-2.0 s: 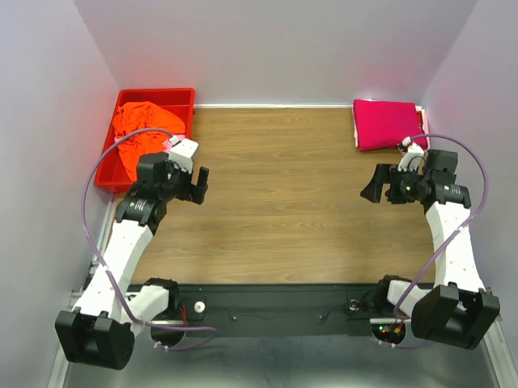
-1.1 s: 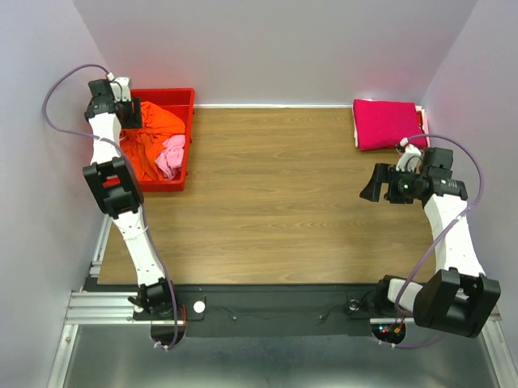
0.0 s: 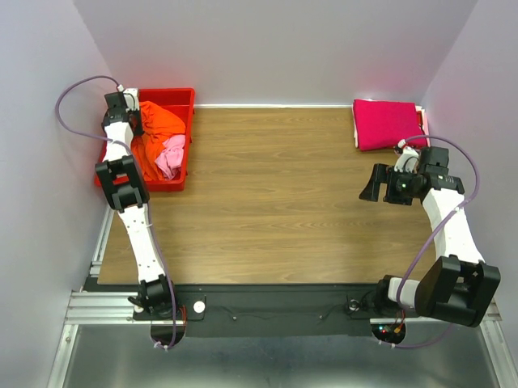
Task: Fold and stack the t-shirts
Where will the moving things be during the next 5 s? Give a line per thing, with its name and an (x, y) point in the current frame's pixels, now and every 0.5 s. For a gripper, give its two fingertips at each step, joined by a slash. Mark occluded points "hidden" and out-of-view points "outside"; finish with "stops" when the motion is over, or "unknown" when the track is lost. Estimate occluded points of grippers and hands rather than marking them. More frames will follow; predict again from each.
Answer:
orange t-shirt: (147, 137) (147, 130) (133, 69) (201, 101) (270, 170) (293, 192) (293, 192) (292, 194) (284, 204) (251, 244) (251, 244)
robot's left gripper: (137, 132)/(140, 132) (135, 107)/(135, 107) (116, 20)/(116, 20) (215, 29)/(215, 29) (194, 134)/(212, 143) (233, 180)/(242, 195) (254, 182)/(262, 196) (288, 205)/(288, 225) (282, 201)/(282, 201) (225, 242)/(219, 255) (239, 182)/(247, 197)
robot's right gripper: (360, 196)/(382, 198) (361, 194)/(383, 197) (362, 192)/(385, 193) (363, 191)/(386, 192) (360, 192)/(382, 192) (350, 202)/(364, 202) (328, 218)/(339, 212) (345, 201)/(358, 199) (349, 195)/(362, 193) (342, 196)/(353, 194) (337, 196)/(347, 196)

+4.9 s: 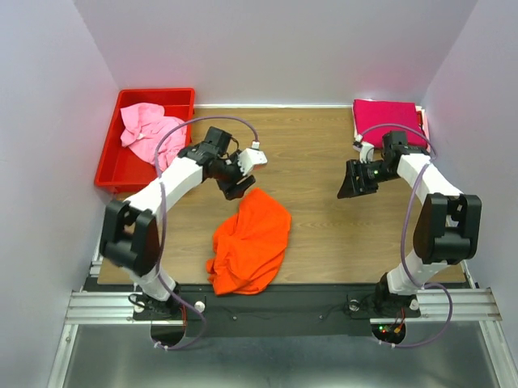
orange t-shirt: (251, 244) (253, 240) (270, 207) (330, 168) (300, 223) (288, 214) (288, 213) (288, 213) (287, 210) (283, 197) (281, 196)
robot's left gripper: (237, 181)/(243, 197) (250, 191)/(257, 199) (281, 161)/(281, 161) (294, 147)/(294, 147) (224, 224)/(224, 224) (211, 196)/(213, 198) (212, 183)/(217, 191) (225, 228)/(226, 236) (221, 234)/(222, 240) (221, 228)/(222, 233) (218, 224)/(219, 229)
robot's right gripper: (337, 196)/(347, 196) (337, 200)/(347, 199) (353, 194)/(362, 195) (368, 180)/(379, 181) (367, 191)/(377, 191) (364, 207)/(376, 206) (349, 202)/(364, 200) (360, 192)/(378, 189) (357, 195)/(357, 195) (312, 138)/(319, 138) (340, 157)/(352, 154)

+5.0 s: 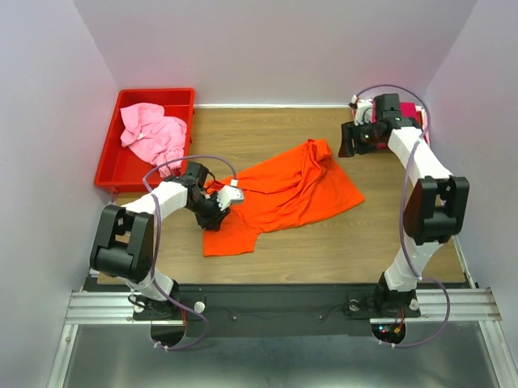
orange t-shirt: (281, 196) (281, 196) (284, 196) (284, 196) (284, 196) (284, 196) (284, 196) (284, 196) (285, 196) (290, 192) (285, 155)
robot's left gripper: (218, 225)/(219, 229) (217, 223)/(219, 228) (215, 225)/(217, 229) (213, 225)/(215, 230) (214, 223)/(216, 228) (212, 223)/(214, 229) (206, 238)/(204, 250) (212, 247)/(207, 259) (213, 248)/(208, 260) (212, 219)/(212, 219) (195, 141)/(195, 141)
robot's right gripper: (338, 156)/(350, 153) (350, 194)/(358, 192) (356, 203)/(363, 201) (369, 198)/(374, 191) (369, 217)/(368, 206) (367, 213)/(367, 210) (369, 212)/(369, 212) (371, 216)/(371, 216) (372, 217)/(372, 217) (372, 211)/(372, 211) (390, 134)/(390, 134)

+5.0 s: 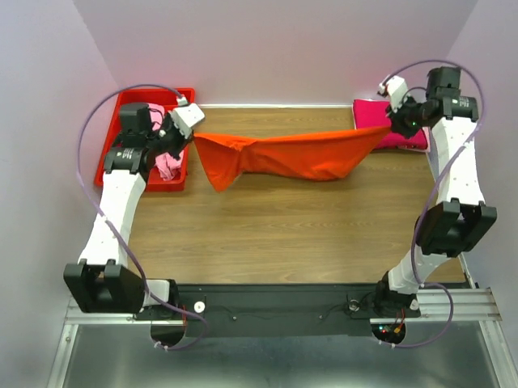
orange t-shirt: (285, 155) (279, 127) (304, 153) (298, 132) (292, 146) (300, 213) (293, 237) (296, 219) (285, 182) (301, 154) (317, 204)
robot's left gripper: (194, 136)/(194, 136) (145, 92)/(145, 92) (135, 100)/(135, 100) (141, 89)/(141, 89) (67, 138)/(67, 138) (155, 145)/(155, 145) (204, 176)/(204, 176) (208, 138)/(208, 138) (186, 110)/(186, 110) (142, 151)/(142, 151) (141, 162)/(141, 162)
robot's right gripper: (392, 129)/(392, 129) (447, 73)/(447, 73) (469, 64)/(469, 64) (459, 55)/(459, 55) outside (434, 102)/(434, 102) (369, 168)/(369, 168) (373, 145)/(373, 145) (396, 117)/(396, 117) (472, 93)/(472, 93) (472, 82)/(472, 82)

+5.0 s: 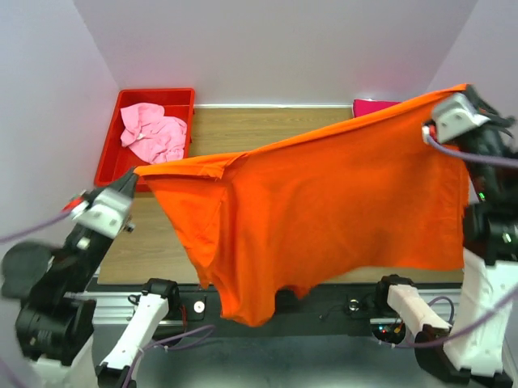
orange t-shirt: (317, 204) (296, 233) (288, 225) (289, 215) (291, 208) (291, 207) (293, 210) (297, 216) (299, 220) stops
robot's left gripper: (141, 162)/(141, 162) (194, 180)/(194, 180) (198, 157)/(198, 157) (203, 144)/(203, 144) (205, 143)/(205, 143) (202, 144)/(202, 144) (200, 161)/(200, 161) (216, 192)/(216, 192) (230, 214)/(230, 214) (228, 217)/(233, 226) (224, 207)/(226, 209)
robot's right gripper: (472, 82)/(472, 82) (368, 159)/(368, 159) (361, 150)/(361, 150) (364, 148)/(364, 148) (364, 139)/(364, 139) (360, 129)/(360, 129) (359, 133)/(359, 133) (367, 138)/(367, 138) (369, 147)/(369, 147) (370, 162)/(373, 154) (373, 186)/(375, 180)

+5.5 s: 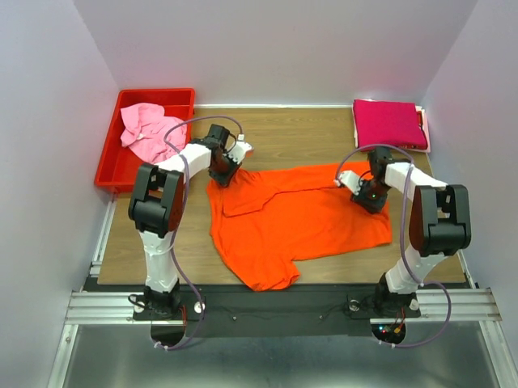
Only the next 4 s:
robot's left gripper: (226, 185)/(227, 186) (222, 167)/(228, 174) (219, 189)/(226, 195) (216, 189)/(221, 193) (219, 180)/(227, 187) (227, 191)/(235, 198) (226, 196)/(233, 202) (229, 201)/(229, 201) (228, 196)/(228, 196)
robot's right gripper: (369, 214)/(371, 210) (366, 196)/(369, 191) (367, 194)/(369, 190) (365, 177)/(369, 173) (371, 173)/(375, 168) (374, 184)/(378, 179) stops

